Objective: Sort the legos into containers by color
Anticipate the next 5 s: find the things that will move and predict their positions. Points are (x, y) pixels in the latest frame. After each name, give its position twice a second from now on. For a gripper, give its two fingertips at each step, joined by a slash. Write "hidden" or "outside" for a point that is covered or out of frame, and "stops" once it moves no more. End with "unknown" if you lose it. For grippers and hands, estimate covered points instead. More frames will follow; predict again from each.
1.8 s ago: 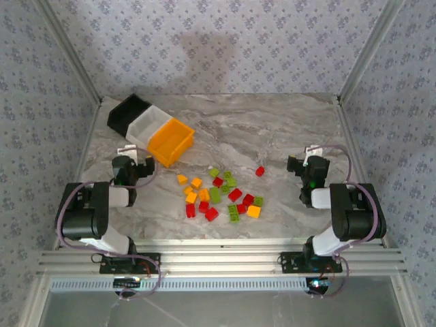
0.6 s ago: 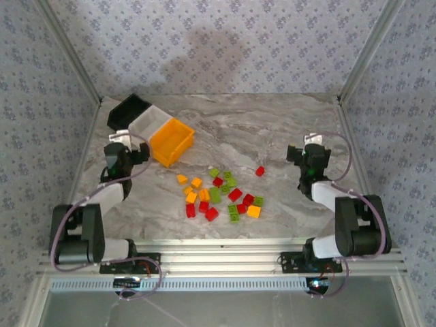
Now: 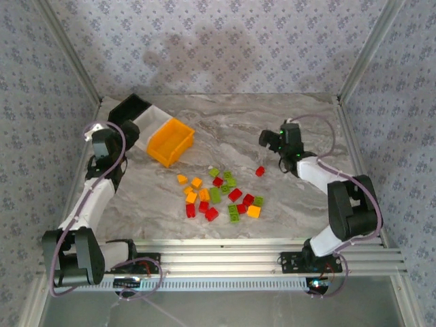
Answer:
joined black, white and yellow bins: (151, 129) (151, 129) (151, 129) (151, 132) (161, 137) (185, 135) (208, 134) (218, 139) (224, 145) (224, 150) (223, 149)
robot's left gripper: (115, 142)/(130, 125) (129, 140)/(145, 126) (133, 151)/(148, 137) (135, 152)/(150, 138) (136, 153)/(150, 139) (136, 155)/(151, 141) (144, 157)/(159, 144) (155, 161)/(172, 149) stops
robot's right gripper: (265, 135)/(286, 142) (235, 132)/(257, 138) (181, 139)/(198, 147) (187, 141)/(192, 145) (194, 139)/(200, 143) (202, 142)/(203, 143) (243, 134)/(245, 135) (265, 139)/(267, 139) (264, 142)/(266, 143) (264, 147)/(266, 147) (260, 144)/(269, 145)

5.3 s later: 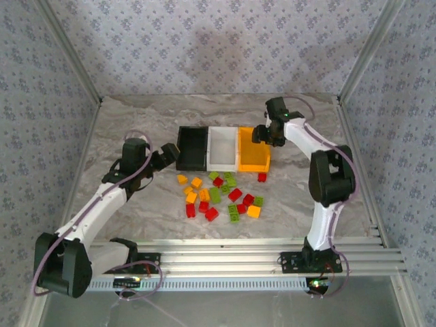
red lego brick: (248, 200) (248, 200) (248, 200) hidden hidden hidden (255, 150) (255, 149) (254, 148) hidden hidden
robot's left gripper: (159, 161)/(175, 150) (166, 165)/(184, 158) (164, 174)/(183, 167) (164, 175)/(183, 167) (164, 175)/(183, 167) (163, 179)/(182, 171) (161, 184)/(180, 176) (162, 186)/(181, 178) stops
robot's right gripper: (256, 140)/(271, 142) (253, 168)/(269, 170) (240, 191)/(257, 191) (240, 197)/(254, 196) (243, 197)/(252, 196) (251, 150)/(260, 151) (249, 141)/(262, 143) (244, 153)/(260, 155) (248, 204)/(265, 206) (248, 207)/(261, 210) (245, 194)/(253, 195)

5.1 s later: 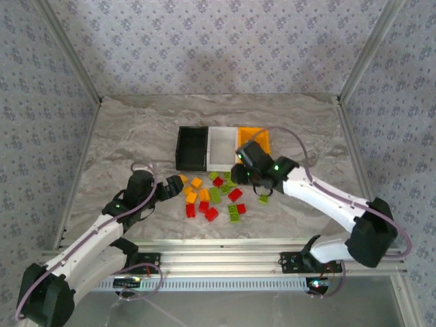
green lego brick: (263, 198) (263, 198) (263, 198) (263, 198) hidden (263, 198) hidden hidden (191, 151) stops
robot's left gripper: (160, 189)/(179, 181) (157, 188)/(176, 180) (157, 190)/(176, 181) (156, 189)/(175, 181) (156, 193)/(175, 184) (155, 193)/(174, 184) (155, 193)/(174, 184) (153, 195)/(172, 186) (166, 186)/(183, 181) (175, 180)/(188, 177) (176, 181)/(182, 179)
robot's right gripper: (236, 176)/(244, 176) (214, 147)/(222, 147) (218, 143)/(232, 144) (251, 188)/(266, 190) (258, 197)/(272, 200) (261, 195)/(267, 197) (209, 153)/(216, 153) (185, 145)/(196, 143) (198, 147)/(212, 147) (220, 155)/(234, 155) (229, 155)/(244, 156)

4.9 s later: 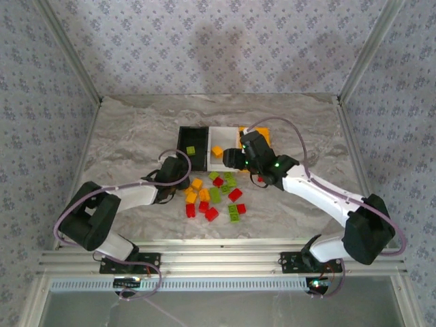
red lego brick: (262, 177) (262, 177) hidden hidden hidden hidden hidden hidden (249, 161) stops
robot's left gripper: (176, 180)/(184, 178) (181, 176)/(188, 175) (219, 147)/(226, 147) (223, 145)/(237, 145) (200, 158)/(223, 158) (175, 180)/(198, 177) (160, 183)/(183, 178) (160, 190)/(182, 185) (178, 185)/(197, 185) (189, 178)/(203, 181) (194, 182)/(201, 183)
robot's right gripper: (227, 155)/(241, 156) (246, 161)/(260, 164) (262, 178)/(276, 182) (263, 181)/(278, 185) (258, 180)/(273, 184) (260, 176)/(268, 178) (253, 163)/(260, 164) (247, 139)/(257, 142) (246, 141)/(260, 144) (251, 149)/(265, 152) (256, 149)/(269, 153)

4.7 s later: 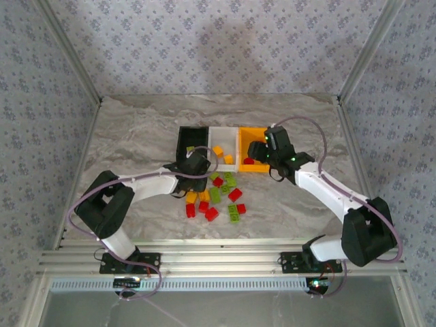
robot's left gripper: (190, 180)/(201, 182) (195, 174)/(202, 176) (220, 139)/(227, 140) (217, 138)/(231, 140) (196, 171)/(214, 174) (178, 212)/(196, 213) (182, 210)/(195, 210) (182, 212)/(190, 212) (196, 187)/(203, 187) (249, 142)/(255, 143) (252, 142)/(265, 143)
robot's right gripper: (253, 148)/(267, 152) (257, 152)/(271, 156) (261, 163)/(275, 167) (263, 163)/(276, 167) (260, 165)/(273, 169) (259, 166)/(272, 170) (260, 165)/(273, 169) (260, 165)/(274, 169) (263, 168)/(276, 172) (267, 172)/(280, 177) (269, 174)/(282, 179)

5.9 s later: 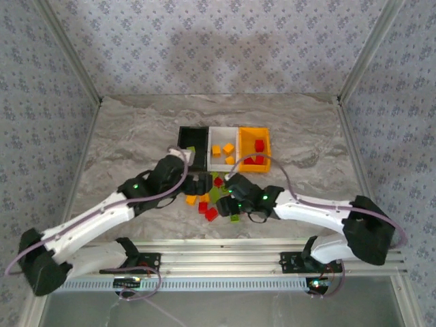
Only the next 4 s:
red lego brick: (211, 214) hidden hidden hidden hidden (253, 150) hidden hidden (253, 150)
robot's left gripper: (187, 175)/(210, 178) (152, 184)/(177, 181) (147, 186)/(172, 182) (149, 188)/(174, 185) (157, 191)/(181, 188) (172, 192)/(191, 191) (181, 196)/(196, 197) (186, 198)/(193, 198) (198, 171)/(205, 172)
robot's right gripper: (221, 206)/(235, 200) (205, 216)/(218, 207) (207, 218)/(215, 212) (235, 166)/(245, 165) (250, 142)/(260, 145) (244, 136)/(258, 139) (248, 147)/(263, 151) (253, 148)/(267, 152) (256, 162)/(270, 166)

